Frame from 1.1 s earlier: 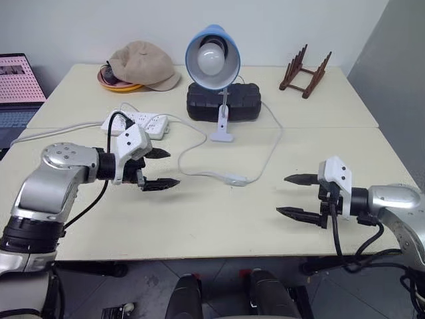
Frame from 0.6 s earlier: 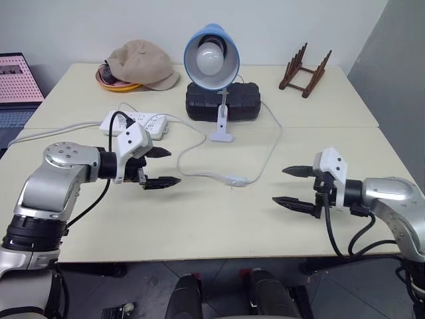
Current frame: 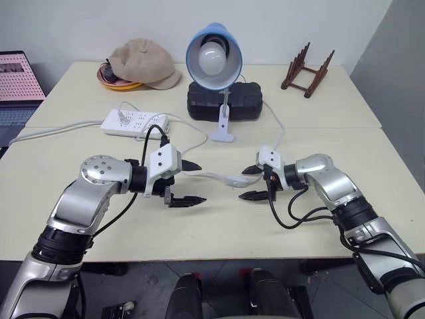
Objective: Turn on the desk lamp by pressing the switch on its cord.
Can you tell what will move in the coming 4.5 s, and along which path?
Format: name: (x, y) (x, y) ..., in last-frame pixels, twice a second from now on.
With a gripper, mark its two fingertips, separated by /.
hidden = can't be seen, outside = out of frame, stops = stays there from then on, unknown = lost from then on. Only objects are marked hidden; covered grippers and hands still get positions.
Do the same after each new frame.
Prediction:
white inline cord switch: (236, 181) (236, 179) (235, 169) (235, 167) (235, 173) (237, 175) (237, 177) (236, 174) (232, 164) (234, 177)
left gripper: (202, 168)/(207, 199) (202, 168)/(208, 198) (203, 168)/(212, 193) (223, 170)/(235, 178) (229, 169)/(241, 177) (230, 171)/(239, 179) (232, 174)/(238, 178) (226, 174)/(233, 180) (202, 171)/(213, 187) (199, 161)/(209, 189)
right gripper: (242, 173)/(238, 197) (243, 175)/(240, 190) (244, 169)/(238, 178) (243, 172)/(239, 179) (244, 178)/(240, 185) (246, 180)/(242, 187) (245, 181)/(242, 189) (244, 179)/(240, 186) (240, 166)/(236, 174) (240, 172)/(239, 186)

